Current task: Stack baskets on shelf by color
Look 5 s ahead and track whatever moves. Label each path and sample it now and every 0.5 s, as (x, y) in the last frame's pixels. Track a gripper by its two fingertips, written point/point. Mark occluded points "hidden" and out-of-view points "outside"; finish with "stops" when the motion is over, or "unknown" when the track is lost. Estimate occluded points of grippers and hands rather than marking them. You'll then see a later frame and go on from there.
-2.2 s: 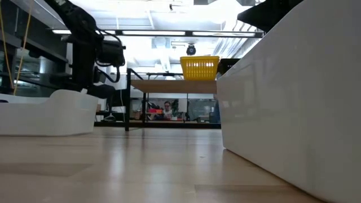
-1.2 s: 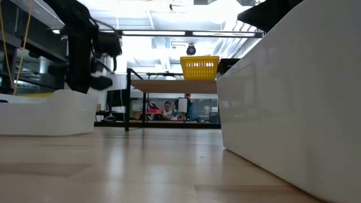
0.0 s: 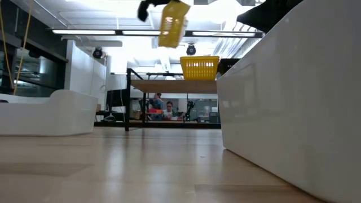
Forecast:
yellow slotted basket: (174, 24) (184, 29) (188, 33) (187, 35) (188, 34) (193, 38) (196, 43) (197, 54) stops
robot's left gripper: (179, 4)/(179, 4) (193, 7)/(193, 7) (198, 17)/(198, 17) (200, 21)/(201, 20) (202, 23)/(203, 22) (204, 20)/(205, 19) (204, 20)/(205, 19) (202, 22)/(209, 16) (185, 7)/(193, 2) (161, 21)/(162, 21) (123, 13)/(123, 13)
robot's right gripper: (236, 18)/(236, 18) (236, 19)/(236, 19) (236, 20)/(236, 20) (236, 20)/(236, 20) (237, 20)/(237, 20) (237, 20)/(237, 20) (237, 20)/(237, 20) (237, 21)/(237, 21) (236, 20)/(236, 20) (236, 19)/(236, 19) (225, 33)/(225, 33)

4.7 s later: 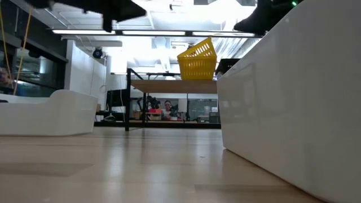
yellow slotted basket: (197, 57) (197, 57) (196, 57) (193, 57) (190, 57) (188, 65) (188, 65) (188, 65) (189, 65) (190, 66) (192, 66)
yellow slotted basket: (197, 68) (197, 68) (196, 68) (193, 68) (190, 68) (189, 68) (189, 68) (189, 68) (189, 68) stops
robot's left gripper: (147, 13)/(147, 13) (116, 25)/(116, 25) (113, 33)/(113, 33) stops
robot's right gripper: (233, 27)/(233, 27) (223, 41)/(223, 41) (212, 58)/(212, 58) (207, 54)/(207, 54) (206, 37)/(206, 37) (198, 45)/(198, 45) (192, 29)/(192, 29) (183, 46)/(183, 46) (194, 58)/(194, 58) (199, 58)/(199, 58) (202, 59)/(202, 59)

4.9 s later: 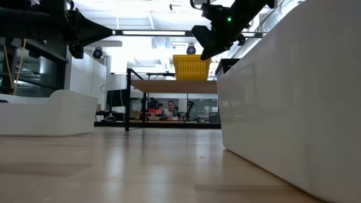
white plastic basket with handles: (42, 114) (42, 114) (42, 114) (42, 114) (42, 114) (42, 114) (42, 114) (44, 113) (55, 106) (75, 73) (123, 21)
robot's left gripper: (113, 33)/(113, 33) (113, 33)/(113, 33) (113, 32)/(113, 32) (102, 50)/(105, 46) (87, 70)/(86, 70) (86, 79)/(77, 85) (74, 97)/(61, 102) (70, 103)/(58, 109) (67, 101)/(67, 102) (85, 58)/(85, 58) (126, 5)/(126, 5)
robot's right gripper: (202, 59)/(202, 59) (205, 51)/(205, 51) (244, 47)/(244, 47) (250, 44)/(250, 44) (251, 45)/(251, 45) (252, 45)/(252, 45) (252, 45)/(252, 45) stops

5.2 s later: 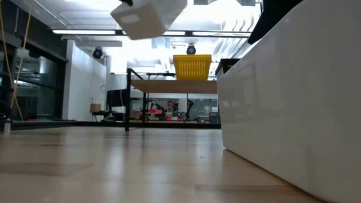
yellow slotted basket: (192, 66) (192, 66) (200, 66) (207, 66) stops
yellow slotted basket: (192, 69) (192, 69) (200, 69) (207, 69) stops
white plastic basket with handles: (149, 14) (151, 42) (155, 50) (156, 58) (158, 64) stops
black slotted basket: (236, 70) (236, 70) (236, 70) (243, 70) stops
robot's left gripper: (131, 6)/(131, 6) (133, 35)/(133, 35) (138, 45)/(138, 45) (142, 54)/(142, 54) (141, 56)/(141, 56) (141, 53)/(146, 52) (154, 4)/outside outside (105, 20)/(100, 11) (107, 4)/outside (107, 12)/(102, 1)
robot's right gripper: (249, 43)/(249, 43) (249, 43)/(249, 43) (249, 43)/(249, 43) (249, 43)/(249, 43) (249, 43)/(249, 43) (250, 43)/(250, 43) (250, 43)/(250, 43) (247, 39)/(247, 39) (227, 36)/(227, 41) (261, 47)/(252, 62) (275, 87)/(262, 91)

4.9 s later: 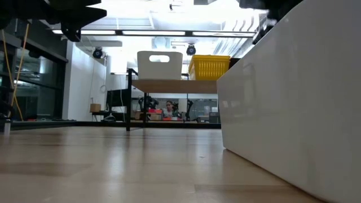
white plastic basket with handles: (307, 107) (307, 107) (299, 100) (231, 8) (202, 2) (178, 0) hidden (161, 1) (166, 32) (170, 41) (167, 48)
robot's right gripper: (271, 73)/(259, 79) (281, 120)/(267, 117) (265, 90)/(265, 90) outside outside outside outside outside (183, 18)/(183, 18) (184, 25)/(184, 25) (184, 26)/(184, 26)

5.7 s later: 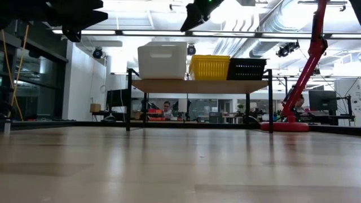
white plastic basket with handles: (164, 58) (164, 58) (164, 58) (164, 59) (164, 59) (164, 59) (164, 59) (164, 59) (166, 56) (168, 48) (168, 39)
robot's right gripper: (181, 31)/(183, 31) (175, 28)/(176, 28) (171, 40)/(171, 40) (175, 43)/(175, 43) (175, 28)/(175, 28) (188, 41)/(192, 43) (186, 43)/(197, 47) (180, 51)/(191, 55) (183, 56)/(186, 57) (180, 51)/(180, 51) (184, 31)/(184, 31)

